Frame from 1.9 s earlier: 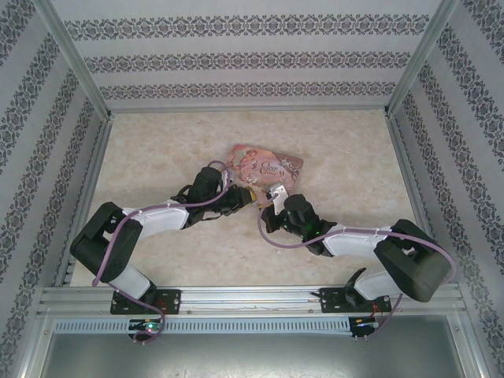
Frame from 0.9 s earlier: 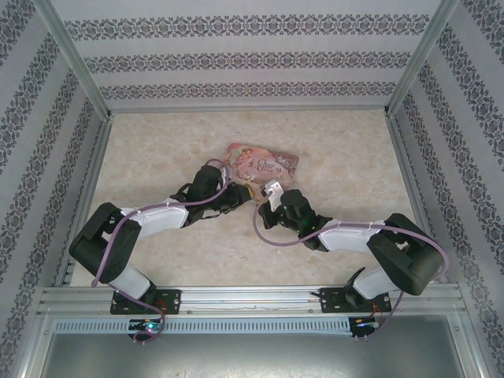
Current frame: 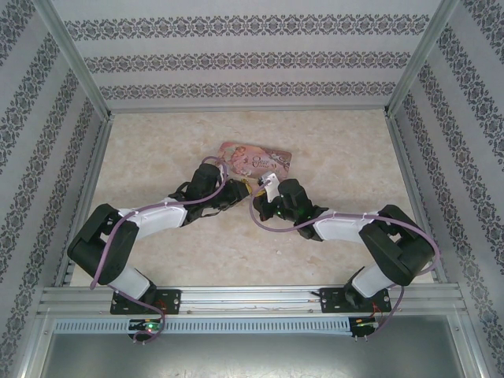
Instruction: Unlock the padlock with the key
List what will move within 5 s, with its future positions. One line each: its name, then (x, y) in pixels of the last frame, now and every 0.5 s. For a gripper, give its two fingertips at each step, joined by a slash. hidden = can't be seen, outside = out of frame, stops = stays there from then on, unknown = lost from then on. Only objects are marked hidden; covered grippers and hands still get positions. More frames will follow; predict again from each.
small blue padlock: (250, 189) (251, 190) (251, 192) (251, 195) (251, 198) (249, 200) stops
small silver key: (254, 195) (254, 197) (254, 198) (254, 201) (254, 204) stops
robot's left gripper: (247, 194)/(250, 193) (246, 195)/(249, 193) (249, 199)/(251, 197) (250, 204)/(253, 202) (248, 210)/(254, 206) (234, 208)/(243, 204) (222, 204)/(232, 199) (223, 203)/(230, 196) (231, 209)/(236, 202) (237, 208)/(241, 200) (242, 206)/(245, 199)
robot's right gripper: (251, 197)/(251, 197) (251, 197)/(251, 197) (254, 202)/(254, 202) (256, 206)/(256, 206) (255, 208)/(255, 208) (255, 207)/(255, 207) stops

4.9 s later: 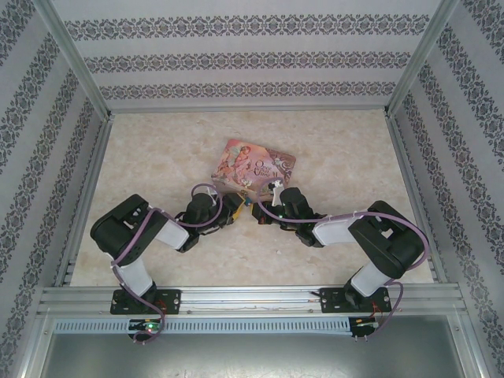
pink illustrated tin box: (254, 171) (254, 171) (254, 171) (250, 175) (247, 179) stops
small blue padlock: (247, 201) (247, 201) (247, 201) (243, 203) (238, 205) (235, 207) (235, 207) (235, 206) (235, 205) hidden hidden
small silver key: (251, 207) (251, 207) (251, 207) (247, 209) (243, 211) (240, 213) (240, 213) hidden hidden hidden hidden
robot's left gripper: (241, 207)/(244, 199) (245, 201)/(247, 197) (246, 199)/(246, 197) (244, 200)/(244, 199) (237, 200)/(237, 199) stops
robot's right gripper: (251, 207)/(251, 207) (250, 207)/(250, 207) (250, 207)/(251, 207) (255, 199)/(262, 197) (256, 211)/(272, 193) (254, 225)/(267, 197) (250, 223)/(256, 202) (244, 219)/(247, 207) (240, 219)/(241, 211) (238, 214)/(240, 210) (239, 209)/(239, 209)

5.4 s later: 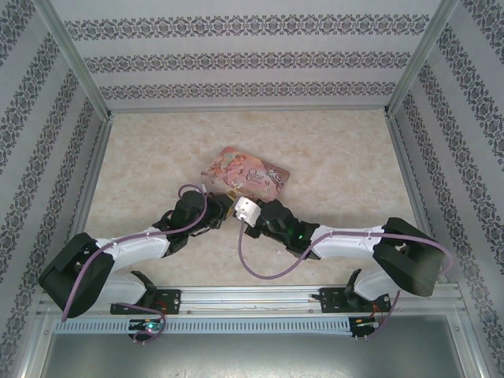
pink illustrated tin box: (245, 179) (246, 180) (247, 180) (247, 180) (248, 181) (252, 181) stops
small blue padlock: hidden (238, 208) (239, 209) (241, 210) (245, 210) (255, 210) (259, 213) (259, 213) (250, 213) stops
small silver key: hidden hidden hidden hidden hidden (263, 216) (264, 220) (263, 220) (246, 220) stops
robot's left gripper: (234, 202)/(234, 201) (235, 207)/(235, 205) (235, 211)/(238, 205) (224, 209)/(228, 201) (205, 205)/(212, 197) (205, 199)/(213, 192) (207, 199)/(216, 191) (207, 199)/(216, 191) (203, 195)/(216, 186) (195, 189)/(208, 179) (213, 183)/(226, 174)
robot's right gripper: (238, 209)/(238, 209) (238, 214)/(238, 214) (239, 215)/(239, 215) (245, 216)/(245, 216) (249, 213)/(249, 213) (262, 214)/(262, 214) (267, 219)/(267, 219) (265, 220)/(265, 220) (265, 217)/(271, 216) (259, 216)/(275, 216) (261, 214)/(276, 214)

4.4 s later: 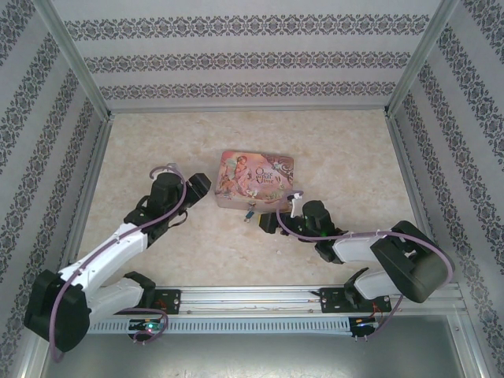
pink illustrated tin box: (255, 181) (255, 181) (254, 181) (249, 182) (244, 184) stops
robot's left gripper: (193, 190)/(207, 180) (210, 184)/(223, 176) (216, 183)/(227, 177) (213, 193)/(223, 188) (207, 203)/(218, 197) (204, 190)/(213, 186) (219, 188)/(227, 185) (228, 192)/(236, 189) stops
robot's right gripper: (259, 216)/(275, 215) (260, 215)/(276, 215) (262, 211)/(277, 212) (262, 202)/(276, 204) (260, 196)/(274, 196) (266, 205)/(279, 204) (262, 210)/(274, 208) (256, 211)/(267, 209) (253, 209)/(263, 207) (252, 208)/(260, 207) (251, 209)/(258, 207)

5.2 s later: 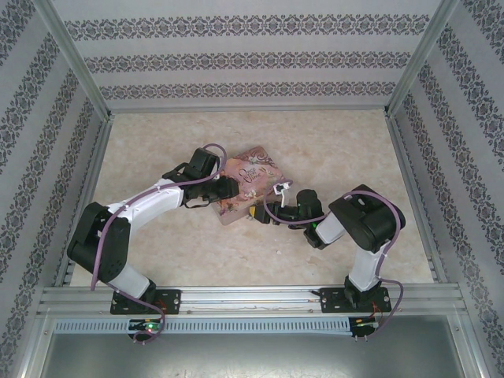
small blue padlock: (254, 210) (252, 211) (251, 212) (252, 212) (253, 212) (255, 213) (255, 211) (257, 209) (260, 205) (267, 200) (276, 195)
small silver key: (250, 217) (248, 218) (246, 218) (246, 219) (246, 219) (248, 219) (249, 218) (251, 215) (255, 212) (261, 207) (269, 201)
robot's right gripper: (251, 209)/(257, 208) (250, 211)/(256, 209) (252, 210)/(256, 209) (255, 209)/(255, 209) (256, 209)/(256, 209) (258, 209)/(258, 209) (259, 207)/(259, 207) (261, 204)/(261, 204) (264, 201)/(264, 201) (273, 197)/(273, 197) (280, 191)/(280, 191)

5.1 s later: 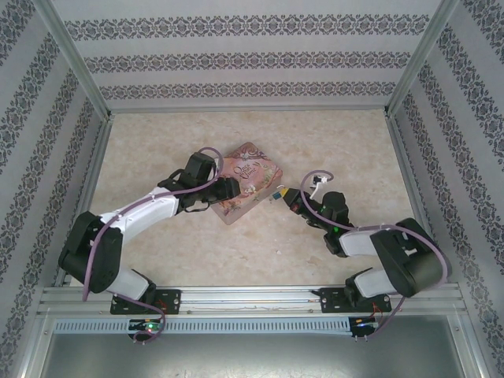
small blue padlock: (277, 194) (285, 200) (291, 205) (294, 216) (296, 228) (298, 238) (296, 245) stops
small silver key: (271, 200) (279, 207) (286, 213) (290, 224) (294, 236) (297, 247) (295, 254) stops
robot's left gripper: (229, 193)/(239, 190) (209, 183)/(223, 179) (186, 181)/(209, 179) (170, 186)/(199, 192) (161, 194)/(191, 204) (164, 200)/(192, 213) (171, 209)/(195, 227) (175, 213)/(198, 234) stops
robot's right gripper: (283, 191)/(283, 191) (292, 195)/(292, 195) (295, 201)/(295, 201) (299, 207)/(299, 207) (302, 224)/(302, 224) (300, 235)/(300, 235) (297, 243)/(297, 243) (292, 244)/(292, 244) (291, 245)/(291, 245) (290, 241)/(295, 241) (291, 226)/(300, 225)

